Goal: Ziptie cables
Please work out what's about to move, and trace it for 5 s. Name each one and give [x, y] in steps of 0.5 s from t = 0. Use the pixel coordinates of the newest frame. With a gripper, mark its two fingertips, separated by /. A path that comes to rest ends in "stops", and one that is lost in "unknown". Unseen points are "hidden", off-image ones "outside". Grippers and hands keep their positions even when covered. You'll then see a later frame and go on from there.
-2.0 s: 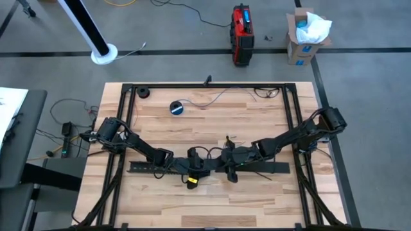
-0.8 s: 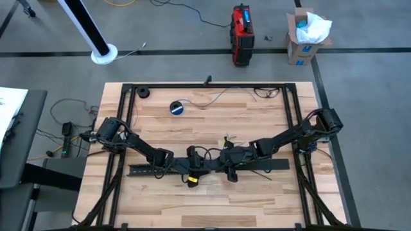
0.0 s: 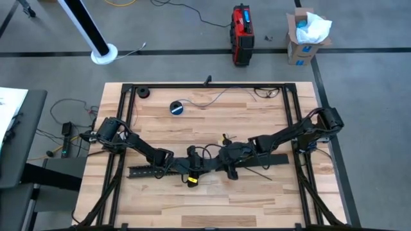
black cable duct cover: [226, 162] [223, 161] [220, 165] [219, 165] [218, 165] [218, 164] [218, 163] stops
right gripper: [215, 160]/[216, 168] [213, 159]/[214, 167] [209, 162]/[211, 170] [209, 162]/[210, 170] [208, 162]/[209, 170] [208, 161]/[209, 169] stops

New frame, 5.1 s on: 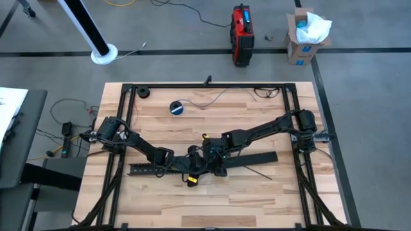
left gripper: [209, 164]/[209, 167] [209, 164]/[209, 167] [209, 164]/[209, 167] [209, 164]/[209, 167] [209, 164]/[209, 167] [209, 164]/[209, 167] [209, 164]/[209, 167] [209, 164]/[209, 167] [207, 165]/[207, 167] [205, 165]/[205, 168] [199, 165]/[199, 169]
right gripper: [205, 160]/[207, 169] [205, 158]/[207, 170] [204, 157]/[208, 169] [201, 160]/[207, 171] [200, 158]/[206, 170] [200, 158]/[206, 170] [201, 160]/[205, 170] [201, 161]/[204, 170] [199, 161]/[203, 170] [198, 162]/[201, 171] [195, 163]/[197, 172]

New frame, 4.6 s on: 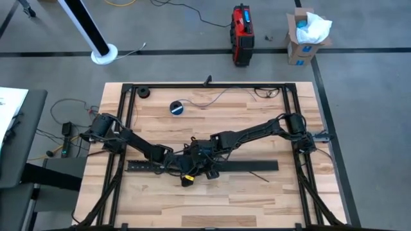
black cable duct cover: [216, 167] [212, 167] [208, 166] [207, 162] [207, 162] [205, 162] [202, 161] [200, 161] [199, 159] stops
left gripper: [205, 166]/[205, 168] [197, 165]/[197, 169] [191, 164]/[191, 169] [191, 162]/[191, 166] [192, 162]/[192, 166] [191, 162]/[191, 166] [188, 161]/[188, 165] stops
right gripper: [198, 162]/[200, 171] [194, 163]/[196, 172] [190, 163]/[192, 172] [190, 160]/[193, 168] [192, 159]/[197, 169] [190, 159]/[194, 168] [188, 159]/[191, 168] [187, 159]/[189, 167] [186, 158]/[189, 166] stops

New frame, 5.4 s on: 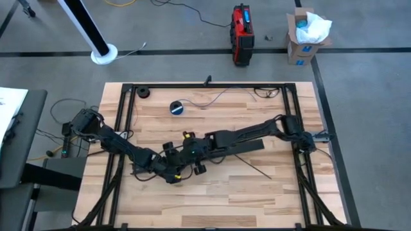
left gripper: [191, 157]/[191, 160] [190, 158]/[190, 162] [188, 159]/[188, 163] [184, 158]/[184, 163] [180, 157]/[180, 163] [177, 157]/[177, 163] [178, 155]/[178, 160] [180, 156]/[180, 160] stops

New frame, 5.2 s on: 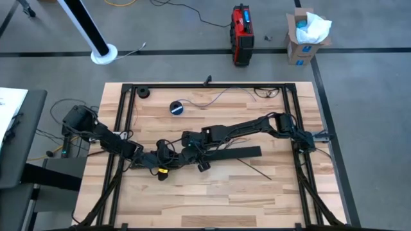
black cable duct cover: [200, 157] [198, 157] [195, 157] [196, 155] [196, 155] [196, 155] [198, 155] [204, 157] [212, 157] stops
black slotted cable duct: [191, 157] [191, 157] [191, 157] [192, 156] [193, 156] [193, 157] [197, 157] [204, 158] [211, 158] stops
thin black cable: [243, 162] [243, 162] [243, 162] [243, 161] [243, 160] [244, 159] [247, 158] [251, 155] [256, 151] stops
bundle of thin colored wires: [220, 148] [220, 148] [220, 148] [220, 147] [220, 146] [221, 146] [223, 145] [228, 144] [232, 143] stops
left gripper: [182, 156]/[182, 158] [182, 156]/[182, 158] [182, 156]/[182, 158] [183, 155]/[183, 157] [184, 154]/[184, 157] [184, 154]/[184, 157] [187, 155]/[187, 157] [193, 156]/[193, 159] [199, 158]/[199, 161] stops
right gripper: [186, 154]/[189, 162] [185, 154]/[187, 162] [182, 154]/[185, 162] [179, 152]/[183, 162] [187, 151]/[193, 162] [184, 152]/[189, 163] [184, 153]/[188, 163] [187, 154]/[191, 163] [189, 156]/[193, 165] [190, 154]/[195, 164] [192, 152]/[197, 163]

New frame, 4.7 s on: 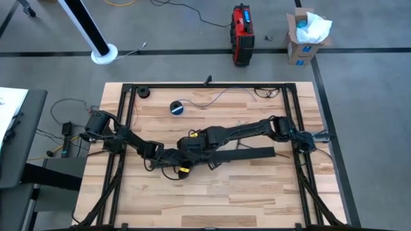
black cable duct cover: [213, 157] [213, 158] [214, 159] [214, 160] [215, 160] [213, 161] [210, 161] [206, 164] [204, 162] stops
black slotted cable duct: [211, 158] [212, 159] [212, 160] [213, 160] [213, 161] [212, 161] [209, 162] [204, 165] [203, 164] stops
left gripper: [200, 157]/[200, 160] [200, 158]/[200, 160] [200, 158]/[200, 161] [200, 158]/[200, 161] [200, 159]/[200, 161] [199, 159]/[199, 161] [196, 160]/[196, 163] [188, 163]/[188, 167] [183, 162]/[183, 167] [184, 163]/[184, 167] [186, 164]/[186, 167]
right gripper: [190, 152]/[195, 162] [193, 152]/[198, 163] [197, 152]/[202, 163] [204, 154]/[209, 165] [204, 155]/[209, 166] [201, 156]/[205, 166] [200, 158]/[202, 166] [196, 160]/[199, 169] stops

